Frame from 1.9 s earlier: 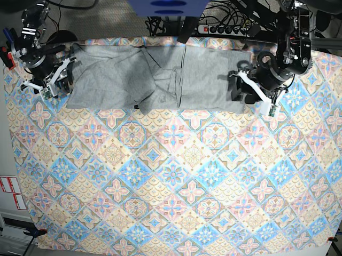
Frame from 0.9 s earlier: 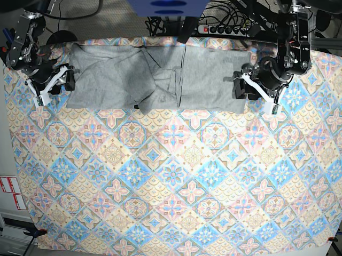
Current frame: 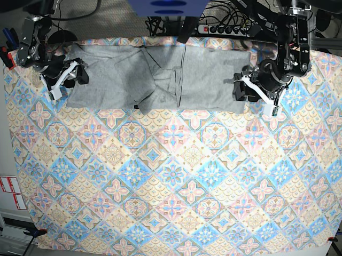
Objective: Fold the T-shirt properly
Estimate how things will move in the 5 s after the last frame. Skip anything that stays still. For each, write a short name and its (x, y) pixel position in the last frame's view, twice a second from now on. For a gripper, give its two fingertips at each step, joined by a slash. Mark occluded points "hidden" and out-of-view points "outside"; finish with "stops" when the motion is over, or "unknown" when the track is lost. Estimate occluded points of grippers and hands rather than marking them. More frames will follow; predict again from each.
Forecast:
grey T-shirt with black lettering: (158, 78) (158, 78) (157, 83) (156, 85) (157, 85) (157, 85) (157, 85) (157, 85) (153, 86) (142, 90) (141, 91)
robot's right gripper: (86, 74)/(75, 76) (98, 73)/(94, 74) (83, 100)/(82, 100) (84, 97)/(82, 97) (84, 83)/(75, 83) (79, 91)/(69, 92) (83, 82)/(73, 83) (97, 84)/(90, 85) (86, 88)/(85, 88) (68, 107)/(67, 107) (77, 104)/(75, 104)

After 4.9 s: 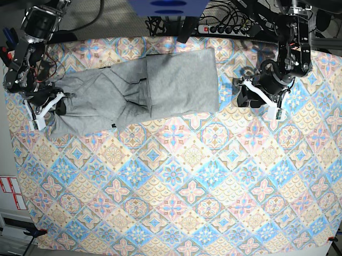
grey T-shirt with black lettering: (136, 92) (158, 88) (173, 86) (177, 85) (177, 85) (178, 84) (178, 84) (178, 84) (177, 86) (173, 96) (174, 101)
robot's left gripper: (247, 104)/(237, 102) (248, 103)/(237, 101) (249, 98)/(238, 97) (260, 97)/(250, 97) (260, 98)/(250, 97) (250, 97)/(239, 96) (218, 76)/(218, 76) (200, 63)/(200, 63) (212, 82)/(212, 82) (199, 120)/(199, 120) (211, 139)/(211, 139)
robot's right gripper: (67, 105)/(66, 106) (121, 102)/(120, 103) (168, 93)/(167, 95) (195, 88)/(195, 90) (197, 89)/(193, 101) (166, 91)/(164, 94) (158, 120)/(156, 123) (146, 115)/(144, 117) (135, 97)/(134, 100) (122, 77)/(121, 79) (141, 83)/(140, 85)

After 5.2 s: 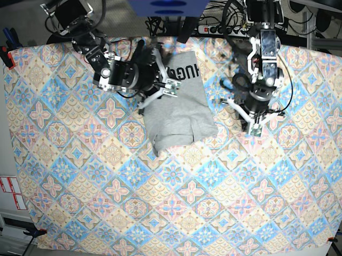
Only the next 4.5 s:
grey T-shirt with black lettering: (175, 102) (175, 102) (172, 106) (133, 126) (90, 145) stops
robot's left gripper: (243, 127)/(243, 127) (263, 107)/(262, 107) (259, 107)/(259, 107) (258, 108)/(258, 108) (258, 108)/(258, 108) (258, 108)/(258, 108) (254, 108)/(254, 108) (254, 65)/(254, 65) (250, 17)/(250, 17) (232, 3)/(232, 3)
robot's right gripper: (172, 85)/(171, 87) (199, 92)/(198, 94) (181, 90)/(181, 91) (140, 120)/(139, 120) (104, 141)/(103, 142) (121, 126)/(120, 126) (115, 119)/(114, 120) (69, 77)/(68, 78) (65, 12)/(65, 12) outside

